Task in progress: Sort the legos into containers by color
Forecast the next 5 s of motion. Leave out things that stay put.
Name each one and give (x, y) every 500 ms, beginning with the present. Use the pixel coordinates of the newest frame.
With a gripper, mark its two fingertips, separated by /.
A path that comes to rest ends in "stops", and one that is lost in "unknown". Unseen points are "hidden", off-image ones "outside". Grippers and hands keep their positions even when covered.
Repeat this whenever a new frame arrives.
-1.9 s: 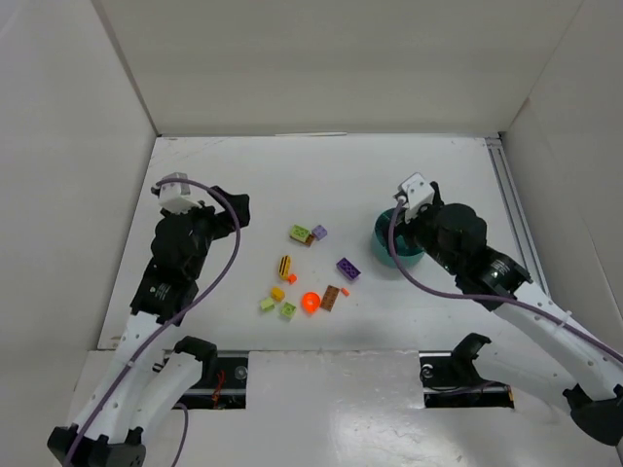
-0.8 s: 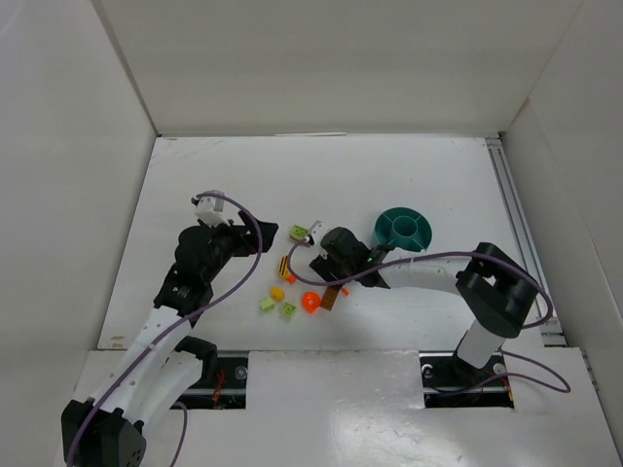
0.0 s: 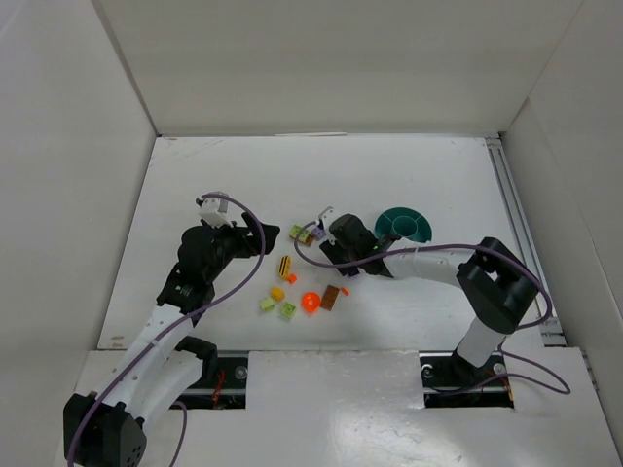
dark purple brick: (348, 269) hidden hidden (371, 218) (374, 220) (364, 233) (347, 255) hidden hidden hidden hidden
robot's left gripper: (248, 228)/(277, 227) (248, 227)/(277, 227) (251, 229)/(280, 230) (261, 234)/(289, 235) (263, 225)/(291, 226) (265, 222)/(292, 224) (273, 226)/(300, 228) (269, 226)/(297, 229) (265, 228)/(294, 232) stops
robot's right gripper: (338, 262)/(350, 251) (339, 267)/(351, 257) (338, 245)/(346, 236) (364, 216)/(369, 205) (369, 224)/(372, 213) (370, 227)/(374, 211) (367, 226)/(372, 211) (341, 255)/(344, 237) (345, 267)/(346, 246) (345, 264)/(347, 249) (348, 261)/(351, 246)

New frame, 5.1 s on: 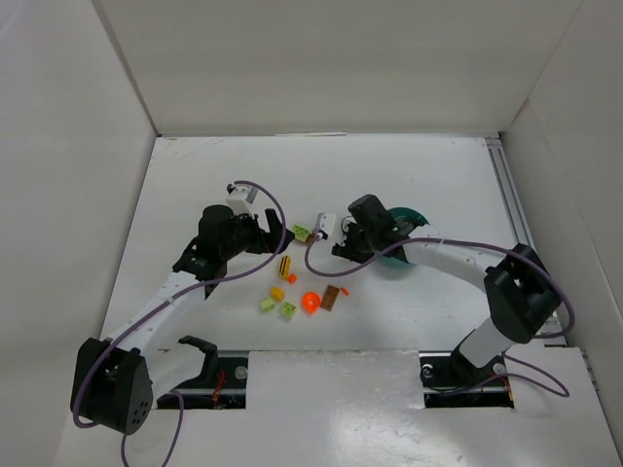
robot's left gripper: (265, 231)/(293, 234) (265, 231)/(293, 234) (265, 231)/(293, 234) (265, 231)/(293, 235) (265, 232)/(293, 235) (269, 226)/(297, 230) (305, 205)/(330, 216) (310, 218)/(332, 230) (317, 227)/(324, 231) (337, 222)/(344, 227) (384, 219)/(390, 226)
robot's right gripper: (349, 256)/(352, 242) (377, 227)/(381, 219) (381, 226)/(385, 218) (383, 232)/(387, 224) (382, 236)/(390, 222) (378, 221)/(398, 197) (409, 219)/(441, 199) (414, 227)/(444, 209) (414, 229)/(445, 211) (433, 232)/(470, 221) (445, 234)/(484, 226)

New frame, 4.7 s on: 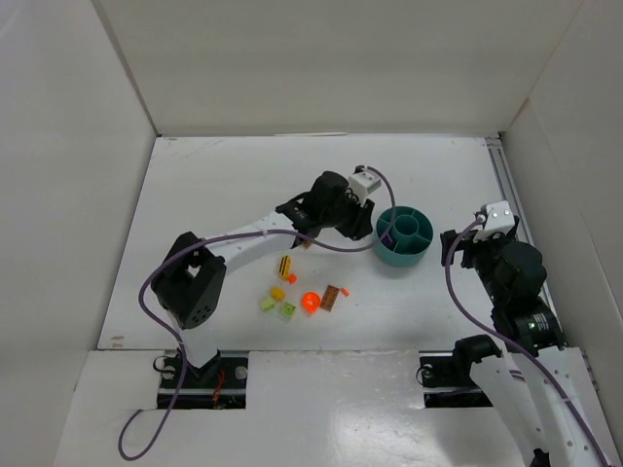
robot's left gripper: (363, 223)/(370, 228) (388, 222)/(393, 229) (391, 223)/(398, 236) (370, 213)/(389, 240) (289, 218)/(323, 225) (246, 267)/(277, 247) (221, 282)/(240, 255) (217, 283)/(234, 257) (218, 283)/(234, 258) (233, 276)/(256, 256) (261, 267)/(289, 256)
robot's right gripper: (442, 232)/(481, 223) (445, 234)/(484, 226) (445, 234)/(484, 226) (436, 237)/(474, 225) (377, 249)/(402, 225) (321, 274)/(344, 252) (280, 259)/(307, 251) (271, 258)/(293, 254) (279, 262)/(287, 260) (301, 220)/(309, 215) (386, 189)/(394, 186)

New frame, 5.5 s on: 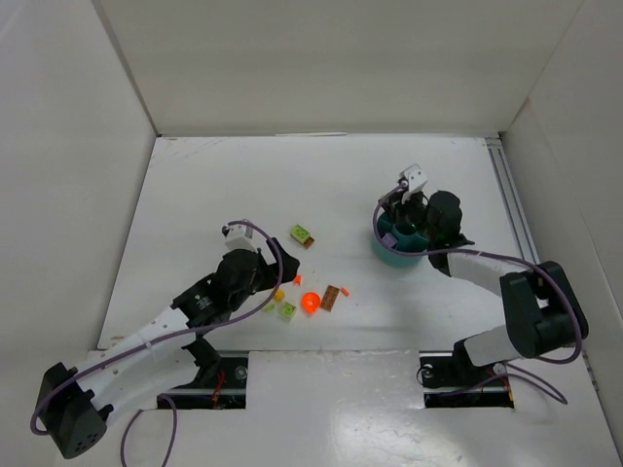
small light purple brick: (388, 239) (394, 246) stops
yellow brick with black stripes: (386, 203) (392, 207) (396, 208) (391, 211) hidden (397, 233) stops
round teal divided container: (401, 236) (406, 243) (408, 244) stops
robot's left gripper: (266, 268)/(297, 260) (267, 266)/(298, 259) (267, 266)/(298, 259) (267, 265)/(297, 258) (266, 266)/(297, 260) (261, 287)/(293, 276) (263, 292)/(290, 280) (267, 296)/(288, 289) (277, 294)/(285, 292) (309, 245)/(318, 245) (387, 208)/(393, 213)
robot's right gripper: (379, 199)/(386, 194) (384, 208)/(391, 203) (388, 207)/(395, 202) (383, 212)/(389, 207) (386, 209)/(400, 197) (401, 220)/(432, 199) (405, 235)/(435, 216) (407, 238)/(438, 221) (410, 240)/(442, 223) (441, 240)/(479, 238) (470, 245)/(510, 251)

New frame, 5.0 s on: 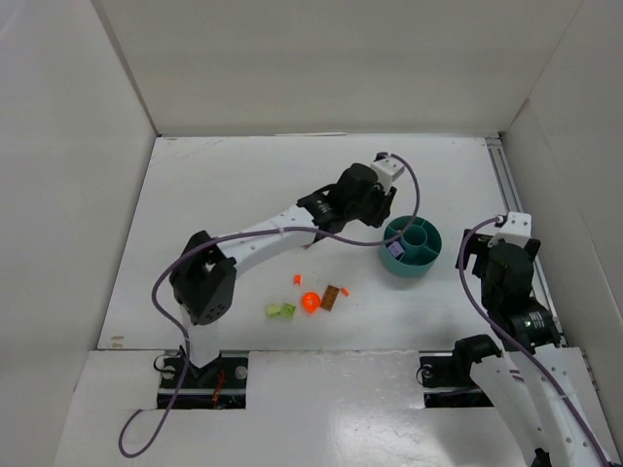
small light purple brick: (396, 250) (396, 250) (396, 250) (401, 253) (406, 257) hidden (407, 257) stops
robot's left gripper: (381, 207)/(387, 212) (395, 217)/(401, 223) (391, 220)/(401, 230) (389, 208)/(404, 223) (308, 216)/(343, 227) (254, 285)/(286, 273) (247, 291)/(277, 274) (247, 291)/(277, 274) (247, 290)/(278, 273) (248, 287)/(279, 272) (282, 266)/(306, 275)
robot's right gripper: (469, 244)/(510, 250) (463, 245)/(503, 248) (462, 246)/(502, 248) (457, 245)/(497, 244) (421, 239)/(455, 224) (320, 229)/(341, 205) (288, 237)/(305, 217) (292, 232)/(299, 224) (290, 235)/(299, 225) (293, 236)/(299, 228) (308, 233)/(309, 225)

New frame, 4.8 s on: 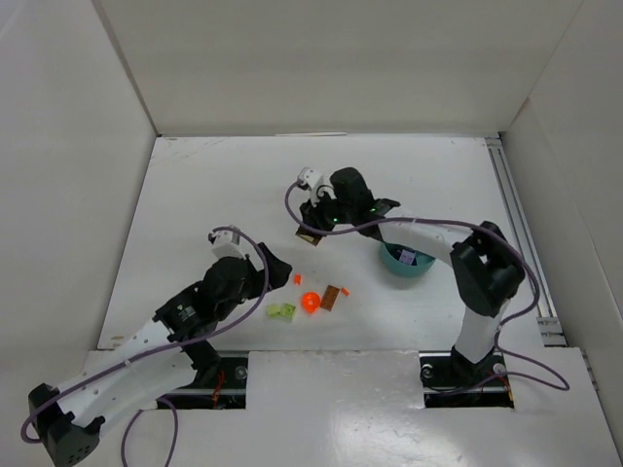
long lime green brick: hidden (315, 253) (317, 258) (316, 261) (315, 263) (316, 260) (350, 236) (402, 212) hidden (430, 225) hidden
flat brown plate: (309, 235) (312, 261) (314, 266) (313, 269) (312, 270) (312, 270) (304, 265) (295, 260) (289, 257) stops
robot's left gripper: (260, 276)/(290, 266) (291, 256)/(312, 276) (301, 254)/(318, 280) (301, 252)/(316, 277) (303, 257)/(312, 271) (305, 260)/(311, 269) (294, 255)/(301, 263) (283, 252)/(292, 253) (276, 251)/(286, 251) stops
robot's right gripper: (299, 230)/(304, 222) (309, 251)/(307, 241) (311, 258)/(308, 249) (309, 262)/(306, 252) (308, 263)/(305, 254) (308, 262)/(305, 252) (343, 225)/(343, 216) (394, 210)/(398, 203) (431, 199)/(442, 196) (432, 211)/(443, 210) (423, 220)/(433, 218)

